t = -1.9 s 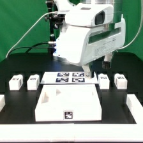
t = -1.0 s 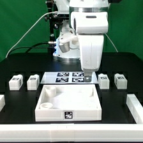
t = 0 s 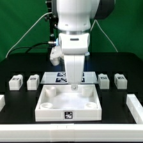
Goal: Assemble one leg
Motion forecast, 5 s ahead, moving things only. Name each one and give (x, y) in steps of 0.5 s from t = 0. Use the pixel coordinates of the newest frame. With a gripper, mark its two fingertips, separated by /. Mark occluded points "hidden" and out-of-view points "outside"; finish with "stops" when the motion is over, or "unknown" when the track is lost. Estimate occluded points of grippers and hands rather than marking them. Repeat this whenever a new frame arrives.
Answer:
white square tabletop: (69, 102) (69, 102) (68, 102) (68, 104) (75, 107) (88, 110) (100, 111) (102, 111) stops
gripper: (74, 89)/(74, 79) (70, 96)/(70, 85) (70, 93)/(70, 89) (70, 91)/(70, 90) (72, 92)/(72, 91) (89, 96)/(89, 95) (98, 96)/(98, 95) (99, 98)/(98, 95) (100, 102)/(97, 91) (100, 102)/(97, 91) (104, 89)/(105, 79)

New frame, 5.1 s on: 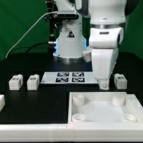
gripper: (106, 88)/(110, 78) (116, 84)/(132, 77) (120, 82)/(141, 78) (115, 79)/(136, 77) (115, 77)/(136, 75) (117, 78)/(136, 77) (116, 79)/(135, 78) (121, 78)/(130, 78) (126, 78)/(126, 78) (124, 78)/(127, 78) (115, 79)/(133, 78)

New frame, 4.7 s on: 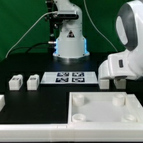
white tagged table leg: (120, 81) (120, 81) (121, 81) (121, 81) (122, 78) (121, 70) (119, 59) (118, 56) (119, 59) (127, 63) (128, 74)
gripper: (120, 78)/(131, 78) (112, 80)/(131, 79) (114, 81)/(130, 80) (118, 81)/(126, 80) (118, 81)/(126, 80) (119, 69)/(128, 68) (112, 54)/(122, 53) (112, 53)/(123, 52) (114, 55)/(125, 54) (119, 59)/(132, 57) (121, 71)/(133, 69)

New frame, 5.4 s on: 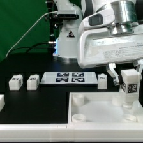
white tagged table leg: (130, 88) (129, 97) (129, 98) (130, 100) (130, 102) (128, 102) (126, 101) stops
gripper: (122, 84)/(134, 82) (121, 92)/(133, 90) (122, 93)/(134, 91) (123, 96)/(135, 94) (123, 97)/(135, 95) (123, 98)/(135, 96) (115, 99)/(142, 95) (115, 99)/(142, 95) (113, 90)/(141, 86) (112, 86)/(140, 81) (114, 91)/(142, 86)

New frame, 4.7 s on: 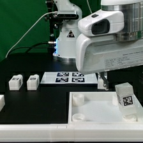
white tagged table leg: (126, 101) (126, 101) (129, 101) (130, 101) (130, 102) (132, 103) (133, 103) (133, 103) (131, 103) stops
gripper: (111, 88)/(140, 82) (116, 94)/outside (121, 92)/(138, 89) (123, 91)/(137, 92) (125, 91)/(134, 95) (125, 89)/(136, 97) (119, 91)/outside (116, 94)/outside (125, 93)/(139, 94) (126, 91)/(137, 95) (128, 92)/(138, 97)

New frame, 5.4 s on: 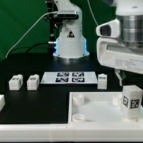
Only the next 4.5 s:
gripper: (128, 86)/outside (126, 90)/outside (112, 99)/(138, 92) (115, 98)/(140, 91) (122, 95)/(135, 94) (124, 94)/(136, 96) (131, 94)/(137, 99) (127, 92)/(142, 100) (119, 95)/outside (119, 97)/outside

